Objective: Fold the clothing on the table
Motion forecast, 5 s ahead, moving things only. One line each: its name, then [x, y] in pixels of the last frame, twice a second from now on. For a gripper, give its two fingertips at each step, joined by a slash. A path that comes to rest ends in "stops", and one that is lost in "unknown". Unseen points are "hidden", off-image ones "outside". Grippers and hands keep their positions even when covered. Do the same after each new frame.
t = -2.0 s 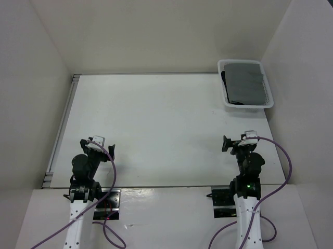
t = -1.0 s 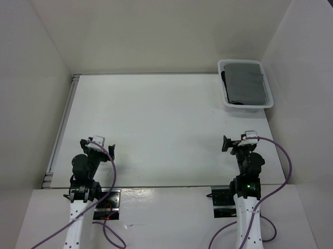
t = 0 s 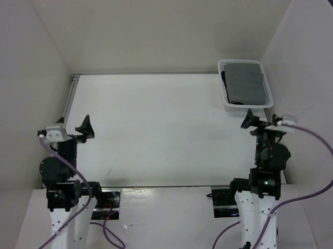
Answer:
grey pleated skirt: [245, 84] [245, 84] [245, 84] [245, 84] [245, 84] [245, 84] [244, 84] [244, 83] [229, 87] [196, 104] [174, 140]
robot's left gripper: [64, 114]/[87, 112] [56, 77]/[80, 76] [75, 101]/[94, 101] [75, 101]/[95, 101] [75, 102]/[95, 102] [75, 101]/[94, 102] [74, 101]/[94, 102] [74, 101]/[94, 102] [72, 100]/[92, 101] [65, 106]/[87, 105] [70, 116]/[91, 116]
robot's right gripper: [250, 108]/[272, 112] [237, 96]/[257, 95] [233, 88]/[251, 87] [234, 92]/[246, 93] [237, 90]/[241, 90] [231, 91]/[246, 92] [231, 91]/[239, 91] [234, 92]/[234, 92] [244, 54]/[244, 54] [214, 63]/[222, 57] [201, 98]/[216, 89]

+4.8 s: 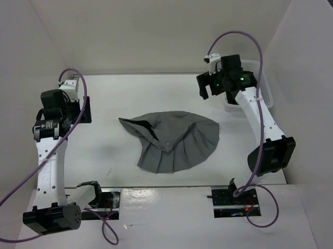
robot's left gripper: [68, 113]/[89, 113] [80, 120]/[99, 121] [99, 122]/[111, 125] [113, 123]/[121, 129] [118, 115]/[124, 121] [123, 116]/[123, 116] [120, 116]/[120, 116] stops
robot's right gripper: [201, 93]/[217, 86] [186, 106]/[199, 94] [171, 132]/[179, 116] [176, 132]/[184, 116] [179, 133]/[187, 117] [175, 132]/[183, 117] [169, 149]/[172, 132] [167, 147]/[170, 130] [164, 149]/[166, 133] [162, 152]/[162, 138] [161, 147]/[161, 147]

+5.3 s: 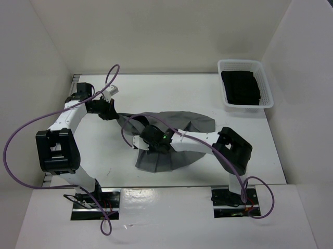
grey pleated skirt: [170, 138] [170, 128] [161, 117] [151, 106] [154, 107] [167, 118] [179, 129] [186, 131] [188, 123] [189, 119] [188, 118]
robot's left gripper: [119, 117]/[119, 117] [118, 118]/[118, 118] [117, 114]/[117, 114] [109, 90]/[109, 90] [100, 83]/[100, 83] [100, 104]/[100, 104] [103, 104]/[103, 104] [120, 101]/[120, 101] [125, 100]/[125, 100] [128, 100]/[133, 103] [114, 99]/[126, 105]
robot's right gripper: [161, 146]/[161, 146] [168, 115]/[168, 115] [179, 97]/[179, 97] [184, 76]/[184, 76] [194, 61]/[194, 61] [210, 83]/[210, 83] [199, 94]/[199, 94] [189, 91]/[189, 91] [200, 83]/[200, 83] [211, 85]/[226, 79] [179, 97]/[192, 87]

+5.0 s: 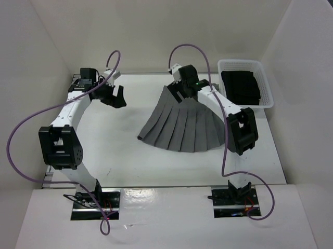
grey pleated skirt: [188, 118] [188, 118] [188, 118] [181, 123] [164, 133] [152, 140] [152, 140] [152, 140] [152, 140] [149, 136] [157, 126]
robot's left gripper: [114, 99]/[126, 105] [101, 106]/[115, 110] [96, 109]/[111, 112] [93, 111]/[108, 114] [86, 113]/[103, 115] [83, 117]/[100, 119] [83, 118]/[99, 119] [81, 116]/[98, 117] [78, 119]/[96, 120] [76, 121]/[93, 121] [74, 122]/[91, 123]
robot's right gripper: [179, 97]/[192, 87] [180, 109]/[191, 99] [176, 110]/[187, 101] [170, 110]/[181, 103] [149, 124]/[158, 114] [132, 132]/[140, 120] [146, 115]/[156, 105] [144, 128]/[153, 116] [148, 147]/[155, 134] [138, 139]/[146, 127] [135, 132]/[145, 121]

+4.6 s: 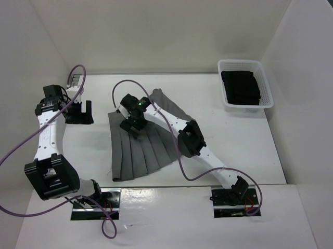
grey pleated skirt: [148, 135] [159, 124] [170, 113] [173, 110] [173, 110] [173, 111] [165, 116] [145, 129] [140, 134] stops
robot's left gripper: [75, 121]/[93, 121] [75, 123]/[92, 123] [77, 122]/[94, 122] [79, 120]/[95, 120] [80, 124]/[96, 125] [79, 125]/[95, 125] [78, 126]/[95, 126] [77, 126]/[94, 126] [87, 126]/[102, 126] [92, 125]/[106, 126] [91, 124]/[105, 125]
robot's right gripper: [136, 138]/[144, 126] [139, 127]/[149, 117] [157, 109]/[169, 102] [145, 106]/[157, 96] [162, 108]/[174, 100] [160, 112]/[172, 105] [156, 116]/[166, 108] [132, 138]/[140, 127] [164, 97]/[176, 89] [191, 145]/[198, 140] [188, 144]/[196, 138]

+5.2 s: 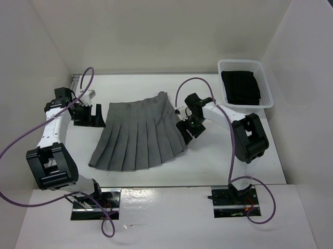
robot's left gripper: [90, 124]/[105, 125] [91, 126]/[105, 127] [90, 126]/[105, 127] [89, 127]/[104, 128] [91, 124]/[105, 125] [99, 114]/[110, 113] [95, 105]/[107, 105] [110, 106]/[120, 108] [111, 107]/[118, 108] [111, 110]/[115, 111] [112, 112]/[114, 112]
robot's right gripper: [186, 144]/[195, 138] [182, 144]/[190, 139] [186, 142]/[186, 142] [186, 120]/[195, 110] [184, 133]/[193, 124] [165, 114]/[173, 108] [164, 97]/[172, 92] [161, 101]/[169, 97] [161, 103]/[168, 99] [160, 104]/[166, 100] [161, 102]/[164, 100]

